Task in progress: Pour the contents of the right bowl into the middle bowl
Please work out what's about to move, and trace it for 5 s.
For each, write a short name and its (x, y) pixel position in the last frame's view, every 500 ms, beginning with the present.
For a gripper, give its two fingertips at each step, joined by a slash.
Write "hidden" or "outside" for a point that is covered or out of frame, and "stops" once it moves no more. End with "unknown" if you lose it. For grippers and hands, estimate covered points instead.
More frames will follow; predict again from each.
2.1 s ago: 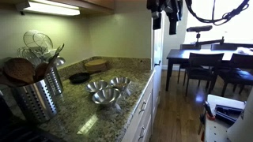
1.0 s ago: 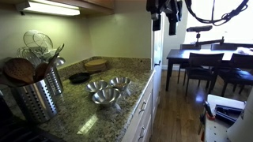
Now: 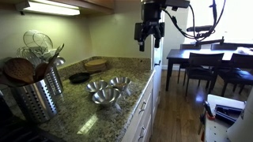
gripper: (155, 48)/(142, 51) (150, 59)/(138, 63) (143, 66)/(132, 69) (136, 69)/(125, 72) (135, 76)/(124, 79) (137, 77)/(126, 80) (135, 78)/(124, 80) (133, 77)/(121, 79) (133, 79)/(122, 81) (132, 81)/(125, 83) (128, 82)/(126, 82)

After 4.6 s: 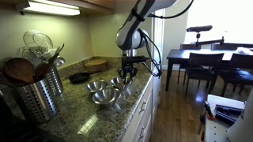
gripper: (131, 82)/(125, 83) (128, 82)/(126, 82) (128, 81)/(126, 81) (126, 72)/(124, 73) (127, 70)/(123, 71) (133, 71)/(123, 73) (138, 70)/(126, 74) (138, 73)/(126, 76) (139, 75)/(128, 78) (139, 78)/(128, 80) (137, 79)/(128, 81)

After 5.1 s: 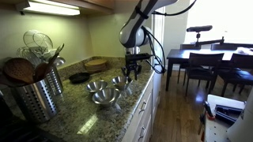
small steel bowl: (122, 83) (123, 82) (122, 82) (121, 81) (121, 78) (120, 75) (117, 72) (111, 72) (107, 71) (102, 72) (99, 73)
small brown food pieces: (122, 85) (124, 84) (123, 83) (122, 83) (122, 80) (121, 77) (119, 74) (113, 74) (109, 73) (105, 74) (101, 75)
gripper: (136, 79)/(129, 81) (134, 80)/(130, 81) (131, 79)/(129, 79) (130, 78)/(129, 78) (130, 77)/(129, 77) (129, 71)/(128, 71) (126, 68)/(125, 68) (121, 68)/(120, 69) (117, 67)/(116, 67) (112, 67)/(111, 68) (108, 68)/(107, 68)

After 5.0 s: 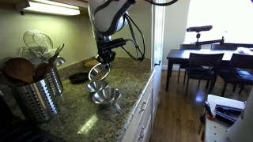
small brown food pieces: (101, 75) (101, 76) (101, 77) (102, 79) (101, 79) (100, 79) (98, 79) (97, 80) (97, 80) (96, 84) (97, 88)
gripper: (108, 68)/(107, 68) (107, 65)/(106, 66) (107, 67)/(106, 67) (108, 67)/(107, 67) (107, 65)/(106, 66) (105, 64)/(104, 65) (103, 64)/(102, 65) (102, 66)/(101, 67) (101, 64)/(100, 65) stops

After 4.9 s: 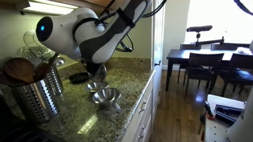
small steel bowl: (97, 73) (99, 73) (100, 74) (101, 74) (107, 72) (117, 67) (129, 70) (129, 76) (126, 78) (125, 80) (125, 81)
gripper: (101, 63)/(100, 64) (102, 63)/(101, 64) (102, 62)/(102, 63) (102, 63)/(102, 64) (110, 61)/(109, 62) (121, 59)/(121, 60) (134, 63)/(133, 64) (137, 72)/(136, 72) (135, 75)/(134, 75) (135, 76)/(131, 77) (138, 75)/(127, 77)

